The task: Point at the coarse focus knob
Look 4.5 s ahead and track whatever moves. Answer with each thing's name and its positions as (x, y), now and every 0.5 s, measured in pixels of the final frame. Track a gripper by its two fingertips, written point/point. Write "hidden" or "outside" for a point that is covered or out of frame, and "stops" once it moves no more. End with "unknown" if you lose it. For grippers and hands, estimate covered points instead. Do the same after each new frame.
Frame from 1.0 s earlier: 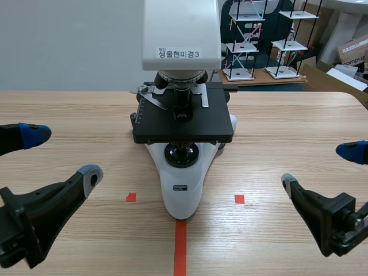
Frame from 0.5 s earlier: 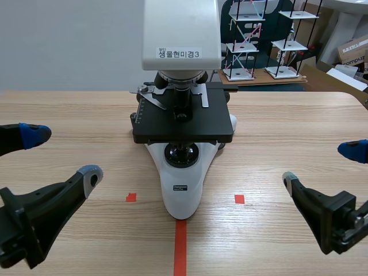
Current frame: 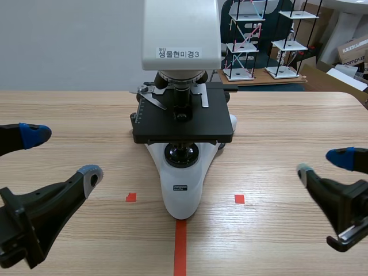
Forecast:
right gripper: (327, 155)/(300, 167) (313, 105)/(308, 106) (291, 36)/(286, 37) (258, 35)/(253, 37) (245, 51)/(241, 52) (239, 56)/(235, 58) (237, 54)/(233, 56) stops

